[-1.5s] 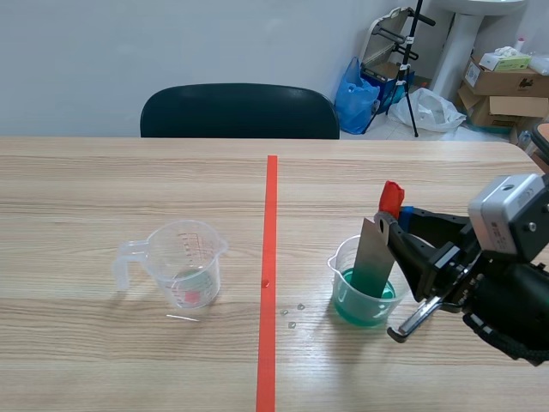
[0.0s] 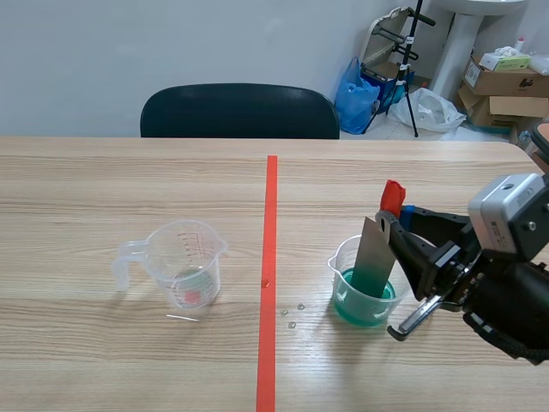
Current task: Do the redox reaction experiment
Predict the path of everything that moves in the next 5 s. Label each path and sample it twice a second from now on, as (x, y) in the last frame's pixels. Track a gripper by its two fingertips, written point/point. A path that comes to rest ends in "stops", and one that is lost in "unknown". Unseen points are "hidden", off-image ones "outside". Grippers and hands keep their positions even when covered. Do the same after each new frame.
metal strip with red grip: (377, 245) (377, 245) (377, 245) (377, 245) (377, 245) (377, 245) (377, 245) (377, 245) (384, 238) (396, 228) (395, 204)
robot's right gripper: (388, 212)/(390, 211) (388, 213)/(390, 211) (388, 213)/(390, 212) (388, 213)/(390, 212) (388, 213)/(390, 212) (388, 213)/(390, 212) (388, 213)/(390, 212) (388, 213)/(390, 212) (394, 214)/(396, 212) (413, 190)/(415, 189) (415, 151)/(417, 150)

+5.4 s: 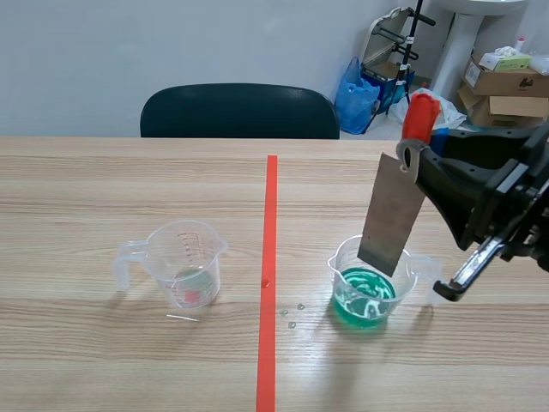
metal strip with red grip: (395, 194) (401, 178) (399, 172) (404, 163) (405, 161) stops
robot's right gripper: (413, 142)/(415, 140) (420, 125)/(422, 123) (421, 109)/(423, 107) (424, 106)/(426, 104) (424, 106)/(426, 104) (424, 106)/(426, 104) (424, 105)/(426, 103) stops

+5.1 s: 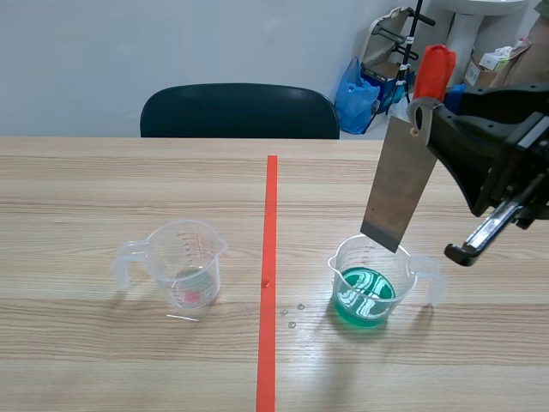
robot's left gripper: outside outside (62, 241)/(62, 241) (250, 204)/(250, 204) (314, 210)/(314, 210) (331, 209)/(331, 209) (331, 209)/(331, 209) (214, 191)/(214, 191) (6, 273)/(6, 273) outside outside

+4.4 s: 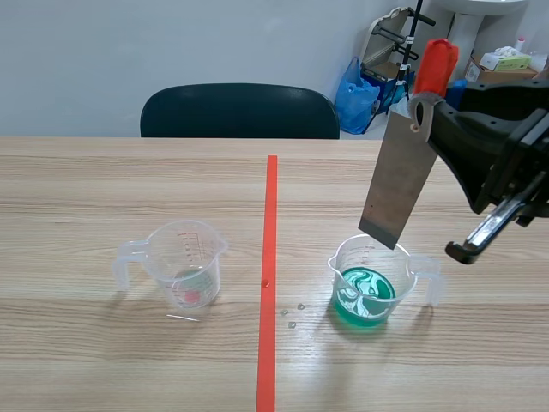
metal strip with red grip: (405, 154) (405, 154) (405, 154) (405, 156) (406, 158) (407, 158) (407, 158) (407, 158) (407, 158) (407, 173) (403, 189)
robot's right gripper: (425, 97)/(428, 95) (425, 97)/(428, 95) (426, 97)/(428, 95) (425, 104)/(427, 102) (427, 102)/(429, 100) (427, 102)/(429, 100) (427, 102)/(429, 100) (427, 102)/(429, 100) (427, 102)/(429, 100) (427, 102)/(429, 100) (430, 122)/(432, 120)

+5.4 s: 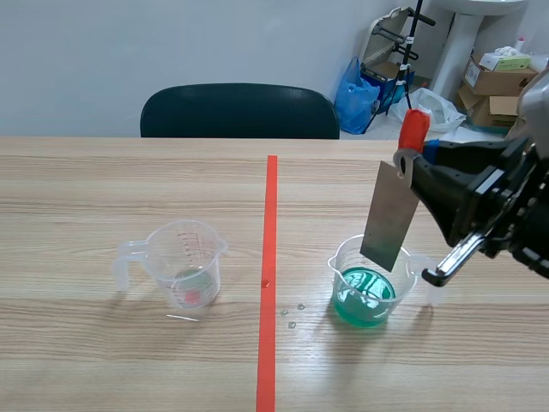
metal strip with red grip: (394, 198) (388, 213) (383, 227) (377, 241) stops
robot's right gripper: (408, 152)/(410, 150) (388, 197)/(390, 195) (385, 200)/(387, 199) (388, 207)/(390, 205) stops

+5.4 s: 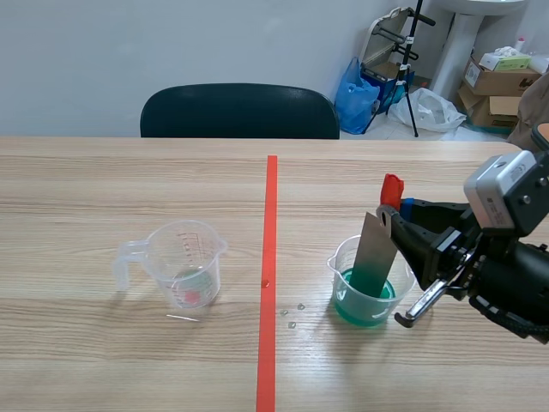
metal strip with red grip: (377, 241) (377, 241) (377, 241) (377, 241) (377, 241) (385, 231) (393, 221) (402, 207) (416, 166) (426, 147) (423, 151)
robot's right gripper: (388, 207)/(390, 205) (388, 207)/(390, 205) (388, 207)/(390, 205) (388, 207)/(390, 205) (388, 207)/(390, 205) (388, 207)/(390, 205) (397, 203)/(398, 202) (418, 167)/(420, 166) (435, 114)/(437, 112) (454, 87)/(456, 85) (446, 99)/(448, 98)

